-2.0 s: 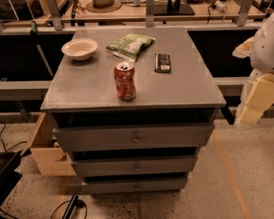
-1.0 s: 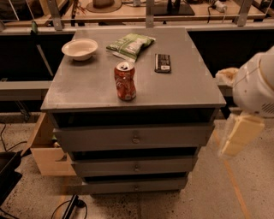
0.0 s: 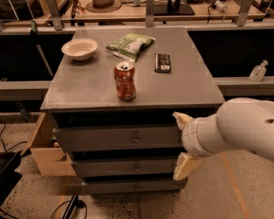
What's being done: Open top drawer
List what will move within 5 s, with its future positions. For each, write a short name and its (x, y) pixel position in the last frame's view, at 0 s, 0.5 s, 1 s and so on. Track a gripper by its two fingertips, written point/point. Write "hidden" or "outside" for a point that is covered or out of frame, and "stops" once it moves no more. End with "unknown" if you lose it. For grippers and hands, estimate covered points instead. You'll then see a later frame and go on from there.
robot gripper with yellow fingers: (173, 114)/(176, 179) (173, 111)/(171, 174) (166, 113)/(166, 173) (158, 116)/(161, 174) (158, 115)/(164, 172) (158, 115)/(166, 170) (157, 117)/(163, 169) (155, 120)/(160, 166) (153, 122)/(156, 157) (153, 126)/(154, 145) (153, 128)/(153, 141)

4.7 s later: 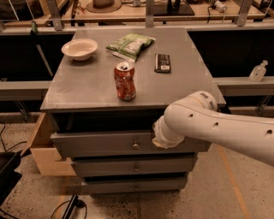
grey wooden drawer: (135, 139) (135, 139) (135, 140) (135, 141) (135, 143) (135, 145) (135, 147) (135, 149) (135, 153) (136, 155) (136, 156)
robot gripper with yellow fingers: (153, 127)/(153, 141) (153, 128)/(154, 141) (153, 128)/(154, 142) (153, 131)/(154, 144) (154, 137)/(155, 151) (154, 141)/(155, 155) (155, 145)/(156, 160) (155, 150)/(157, 164) (156, 158)/(158, 174) (156, 163)/(158, 179) (156, 164)/(159, 180)

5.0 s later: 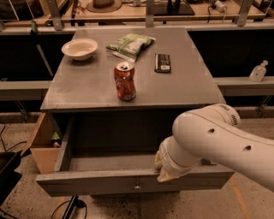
grey wooden drawer: (136, 156) (136, 156) (136, 156) (136, 156) (136, 156) (136, 156) (136, 156) (136, 156) (136, 159) (136, 163) (136, 167)
robot gripper with yellow fingers: (156, 164)/(159, 180) (157, 159)/(159, 170) (166, 147)/(168, 156) (179, 131)/(180, 140) (191, 115)/(192, 123) (188, 124)/(189, 131) (184, 132)/(185, 139) (179, 145)/(180, 152) (174, 158)/(176, 165) (176, 167)/(178, 175) (182, 180)/(185, 188)

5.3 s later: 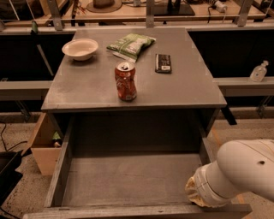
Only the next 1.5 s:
grey wooden drawer: (137, 169) (137, 172) (137, 174) (137, 178)
robot gripper with yellow fingers: (186, 189)/(189, 197) (187, 192)/(191, 201) (189, 196)/(192, 205) (183, 174)/(202, 215)

